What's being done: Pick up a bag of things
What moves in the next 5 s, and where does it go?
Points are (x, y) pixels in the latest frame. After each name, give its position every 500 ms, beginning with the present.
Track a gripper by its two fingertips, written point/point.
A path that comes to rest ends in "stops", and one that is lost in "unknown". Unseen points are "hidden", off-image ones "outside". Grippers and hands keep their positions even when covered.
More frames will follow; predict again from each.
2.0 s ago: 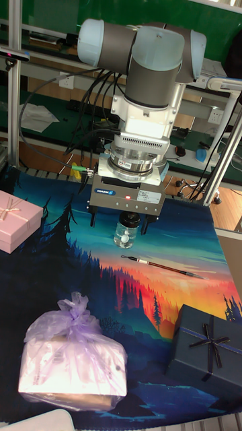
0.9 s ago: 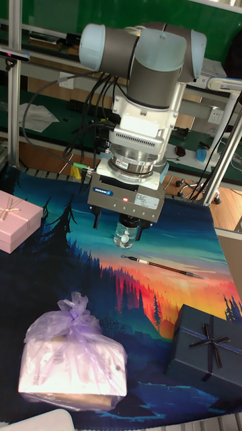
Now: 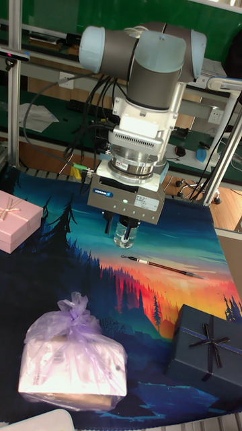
robot gripper: (107, 233)/(126, 239) (110, 235)/(123, 238) (112, 236)/(121, 239) (113, 239)/(120, 241) (113, 244)/(119, 246) (113, 250)/(119, 252) (114, 255)/(120, 257) (116, 260)/(122, 261) (116, 261)/(122, 262) stops

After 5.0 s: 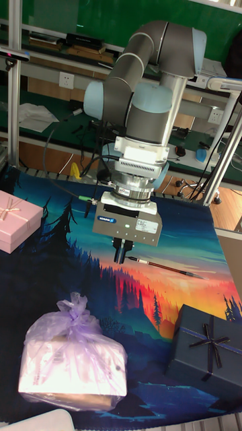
robot gripper: (115, 262)/(121, 264) (115, 261)/(121, 262) (116, 259)/(121, 260) (121, 258)/(127, 259) (131, 259)/(136, 259) (134, 267)/(139, 268) (136, 280)/(142, 280) (135, 299)/(141, 300) (130, 311)/(138, 311) (129, 315)/(138, 314) (121, 312)/(142, 309)

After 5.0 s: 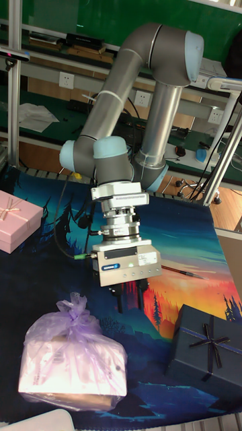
robot gripper: (121, 312)/(142, 309) (103, 307)/(124, 305) (89, 301)/(112, 301) (76, 300)/(104, 299) (66, 302)/(97, 301) (59, 309)/(92, 307) (60, 315)/(91, 312) (67, 323)/(92, 319) (67, 325)/(97, 319) (67, 327)/(102, 320) (68, 328)/(103, 320)

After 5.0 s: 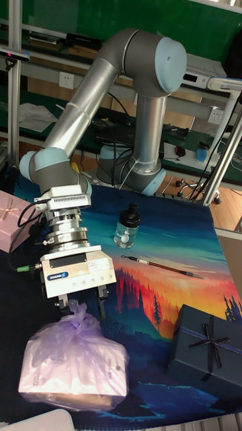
robot gripper: (68, 328)/(103, 320) (57, 326)/(92, 322) (49, 325)/(84, 324) (55, 328)/(90, 326) (61, 329)/(91, 327) (60, 330)/(95, 327) (55, 331)/(92, 329) (48, 332)/(85, 332) (47, 335)/(84, 334) (48, 338)/(85, 337) (52, 340)/(89, 338)

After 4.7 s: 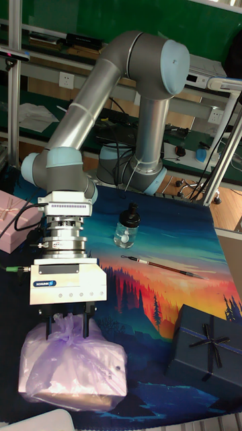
purple plastic bag of boxes: (73, 366) (73, 366) (73, 366) (73, 366) (73, 366) (73, 366) (73, 366) (73, 366) (74, 365) (77, 364) (80, 358)
robot gripper: (49, 339)/(86, 337) (54, 341)/(90, 339) (57, 344)/(92, 341) (59, 347)/(93, 344) (63, 348)/(90, 346) (65, 349)/(86, 347) (68, 350)/(81, 348) (72, 350)/(80, 349) (79, 341)/(85, 340) (86, 331)/(92, 330) (94, 319)/(101, 318)

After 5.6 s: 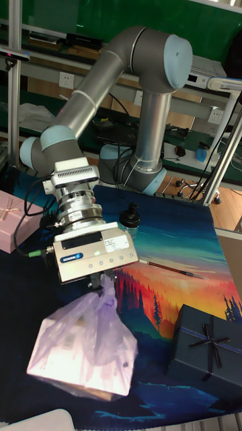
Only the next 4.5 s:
purple plastic bag of boxes: (85, 348) (99, 337) (113, 325) (122, 314) (129, 304) (132, 296) (128, 289) (132, 289) (138, 289) (140, 290)
robot gripper: (104, 305)/(111, 303) (114, 294)/(120, 293) (123, 283)/(130, 282) (131, 273)/(138, 272) (138, 263)/(145, 262) (143, 256)/(150, 255) (142, 251)/(148, 250) (143, 250)/(150, 250) (145, 251)/(152, 250) (146, 251)/(153, 250)

